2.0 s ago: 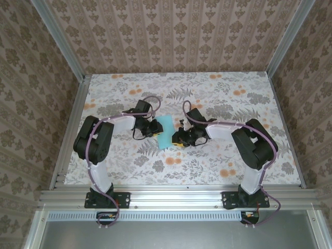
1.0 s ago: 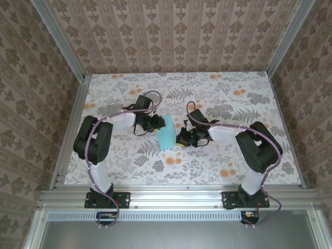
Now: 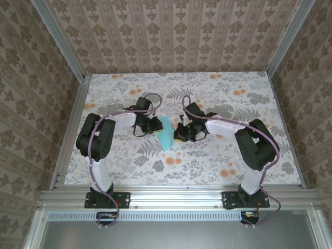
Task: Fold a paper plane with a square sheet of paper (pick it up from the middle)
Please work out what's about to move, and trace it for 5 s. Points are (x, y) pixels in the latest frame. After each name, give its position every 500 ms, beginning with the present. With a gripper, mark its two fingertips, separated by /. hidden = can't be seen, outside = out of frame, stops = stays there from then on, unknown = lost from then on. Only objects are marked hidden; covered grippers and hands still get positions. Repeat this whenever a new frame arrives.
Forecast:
robot's left gripper: (159, 130)/(161, 129) (159, 130)/(161, 129) (157, 122)/(160, 121) (154, 127)/(156, 126) stops
robot's right gripper: (174, 139)/(174, 139) (167, 135)/(167, 136) (168, 138)/(169, 138) (167, 137)/(168, 137) (164, 136)/(164, 136) stops

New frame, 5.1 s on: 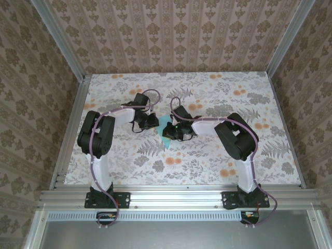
robot's left gripper: (155, 127)/(157, 126) (155, 127)/(157, 126) (155, 126)/(157, 126) (155, 127)/(157, 126) (155, 127)/(157, 127) (162, 132)/(163, 131) (160, 133)/(162, 132) stops

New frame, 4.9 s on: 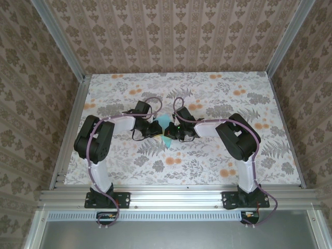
robot's right gripper: (165, 136)/(165, 136) (165, 136)/(165, 136) (164, 136)/(165, 136) (166, 142)/(167, 143) (166, 144)/(166, 145) (166, 146)/(166, 147) (165, 148)/(165, 148) (166, 154)/(167, 154) (169, 138)/(170, 138) stops

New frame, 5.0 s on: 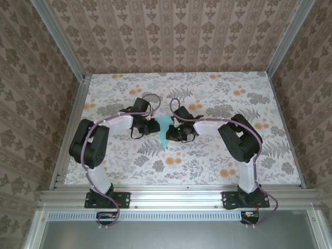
robot's left gripper: (155, 131)/(158, 131) (161, 139)/(161, 139) (165, 144)/(165, 144) (165, 145)/(165, 145) (165, 145)/(165, 145) (165, 145)/(165, 145) (165, 145)/(165, 145) (165, 145)/(165, 145) (161, 132)/(167, 130) (161, 129)/(165, 128) (159, 130)/(162, 129)
robot's right gripper: (168, 139)/(169, 139) (168, 139)/(168, 139) (167, 138)/(168, 139) (168, 137)/(169, 138) (175, 127)/(175, 127) (175, 124)/(175, 124) (169, 137)/(169, 137) (177, 126)/(177, 126) (180, 114)/(187, 117) (173, 127)/(179, 131) (168, 130)/(172, 133)

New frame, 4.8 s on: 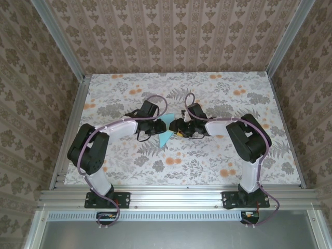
light blue paper sheet: (167, 128) (170, 128) (173, 128) (176, 129) (179, 130) (182, 131) stops
robot's left gripper: (160, 130)/(164, 129) (158, 132)/(161, 131) (155, 132)/(161, 131) (160, 141)/(170, 142) (168, 137)/(175, 141) (172, 138)/(177, 142) (175, 138)/(178, 141) (176, 141)/(177, 141) (176, 138)/(176, 138) stops
robot's right gripper: (169, 129)/(175, 133) (167, 133)/(169, 134) (172, 133)/(172, 133) (182, 135)/(182, 135) (182, 135)/(182, 135) (182, 134)/(182, 134) (182, 134)/(182, 134) (181, 127)/(187, 133) (186, 127)/(193, 131) (183, 134)/(189, 136) (181, 131)/(186, 133)

